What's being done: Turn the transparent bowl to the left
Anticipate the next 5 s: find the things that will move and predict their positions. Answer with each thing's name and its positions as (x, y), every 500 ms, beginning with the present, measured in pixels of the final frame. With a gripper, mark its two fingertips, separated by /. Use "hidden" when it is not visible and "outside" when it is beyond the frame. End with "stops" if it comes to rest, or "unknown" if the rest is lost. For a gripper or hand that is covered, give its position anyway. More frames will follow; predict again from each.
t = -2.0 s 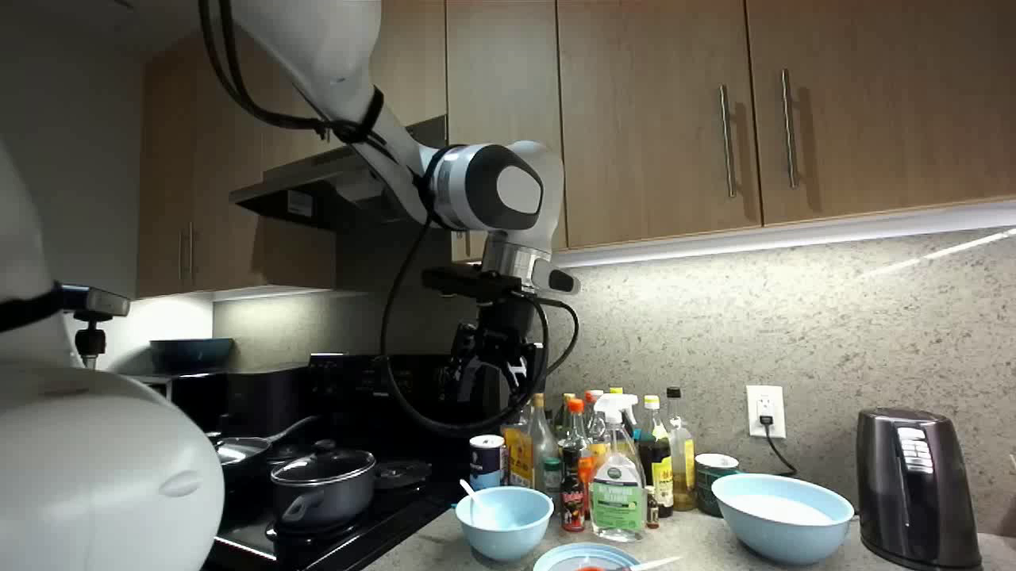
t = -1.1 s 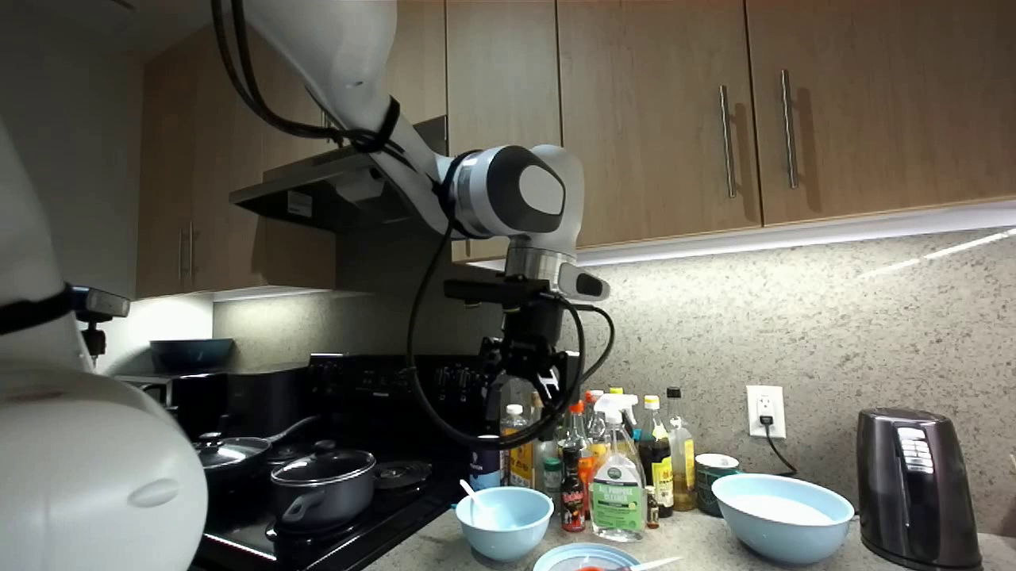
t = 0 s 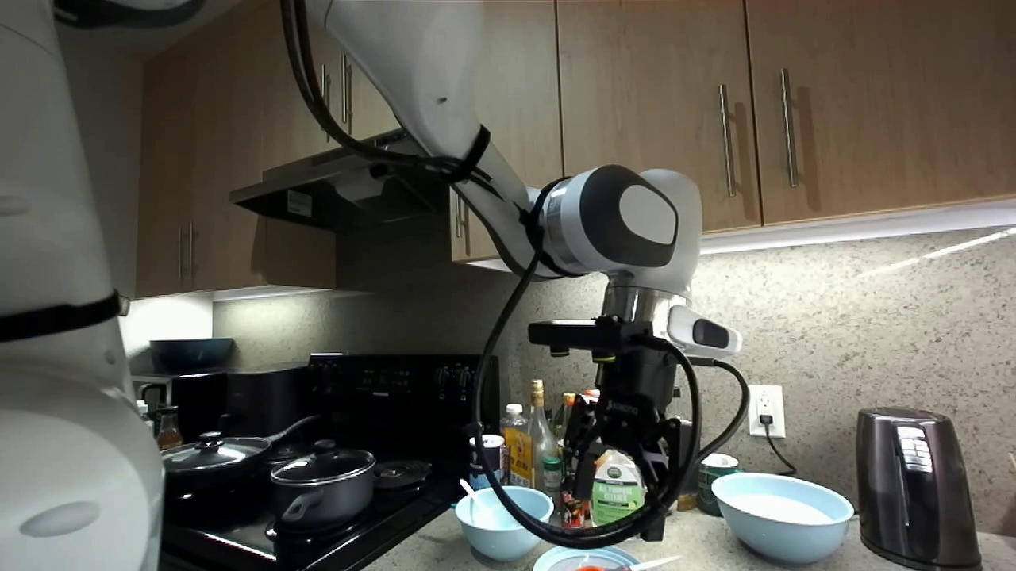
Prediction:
gripper: (648, 540)/(584, 503) (727, 509)/(653, 483) (763, 516)/(686, 492) (765, 524)/(690, 497) (812, 569)/(732, 539) outside outside outside outside outside outside

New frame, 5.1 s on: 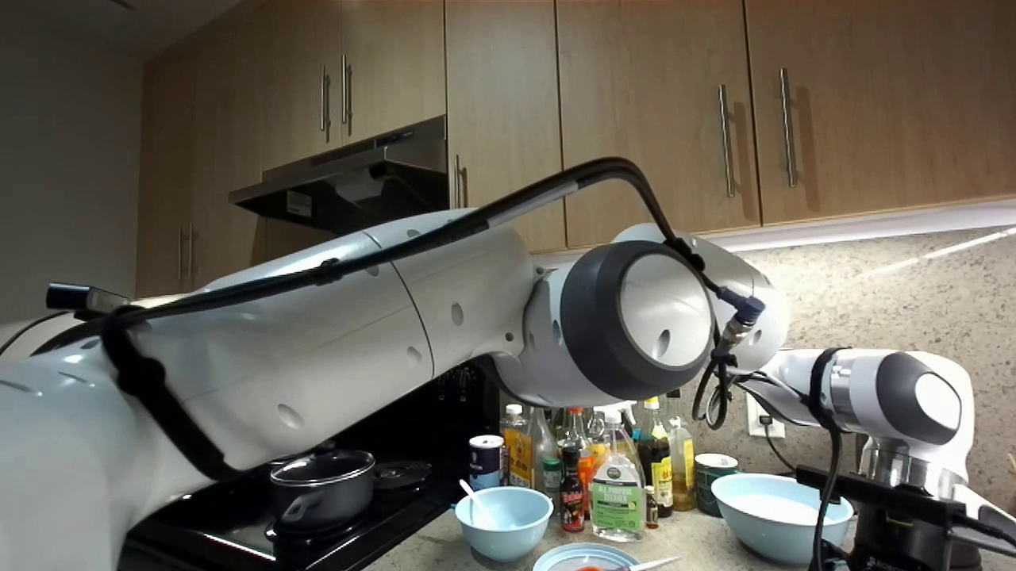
transparent plastic bowl: hidden hidden hidden hidden hidden hidden (911, 569) (873, 558) (847, 551) (835, 545) (815, 539)
gripper: outside outside outside outside outside outside outside (773, 538)/(761, 537) (758, 529)/(746, 529) (751, 522)/(740, 522) (744, 523)/(734, 522)

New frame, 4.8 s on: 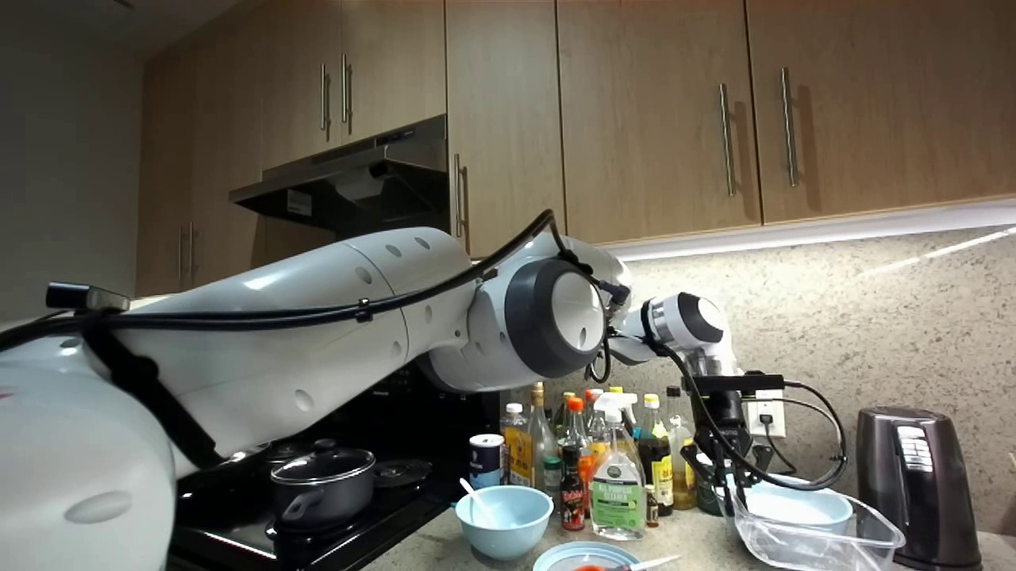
transparent plastic bowl: (816, 533) (810, 548) (750, 563) (735, 560) stops
gripper: (745, 518)/(734, 518) (741, 524)/(731, 524) (696, 526)/(688, 525) (699, 532)/(675, 529) (717, 527)/(670, 523) (775, 552)/(738, 563) (786, 556)/(749, 566) (792, 541)/(752, 550) (797, 548)/(764, 558) (796, 552)/(743, 554) (784, 558)/(722, 554)

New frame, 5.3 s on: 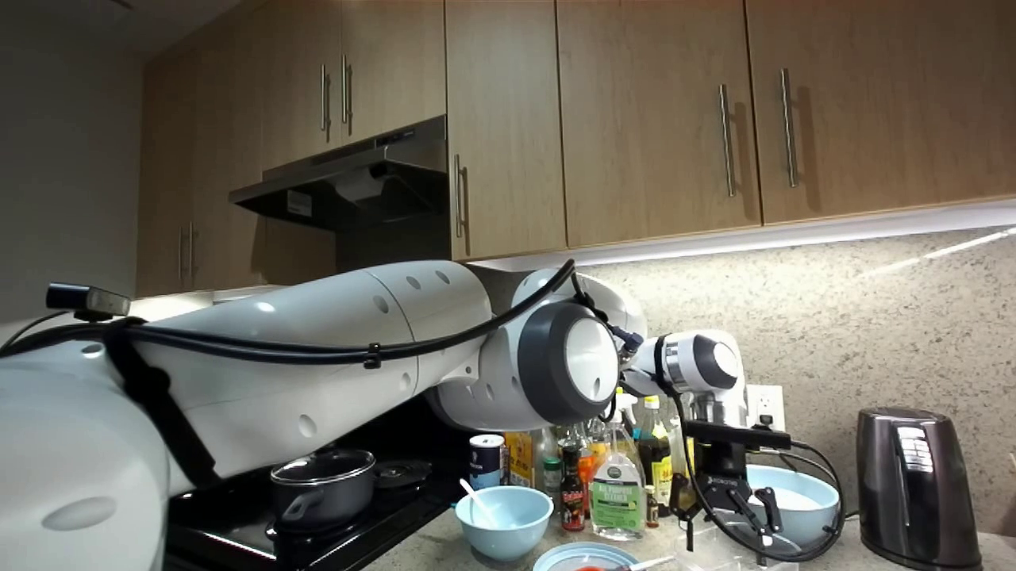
transparent plastic bowl: (735, 560) (735, 560) (735, 560) (735, 560) (736, 562) (737, 563) (740, 567) (752, 569) (751, 569) (721, 569) (706, 569)
gripper: (760, 566)/(694, 553) (755, 569)/(689, 552) outside/(689, 550) outside/(705, 568) outside/(712, 567) outside outside outside outside outside outside

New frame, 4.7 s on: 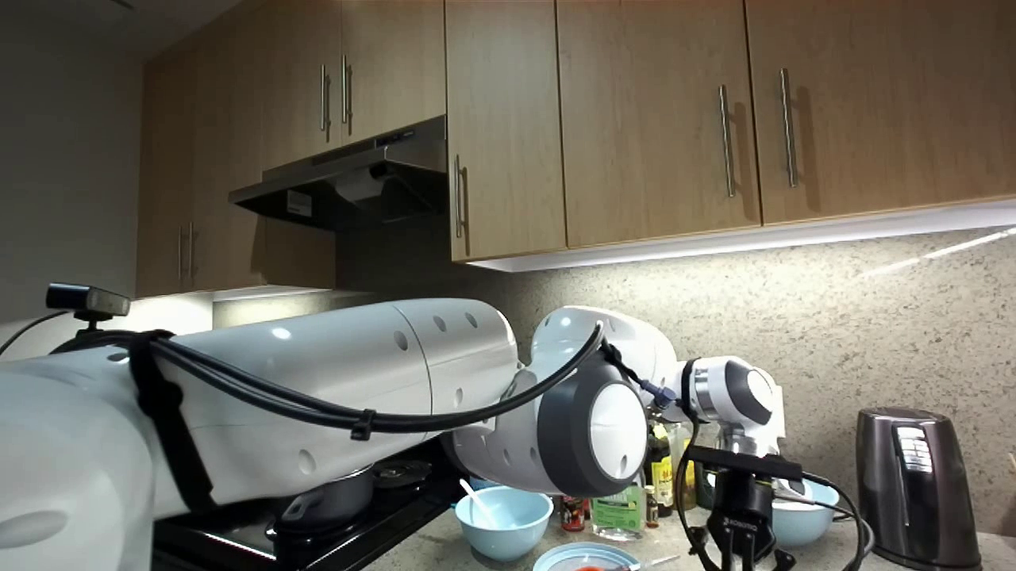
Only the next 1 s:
gripper: outside outside outside/(671, 552)

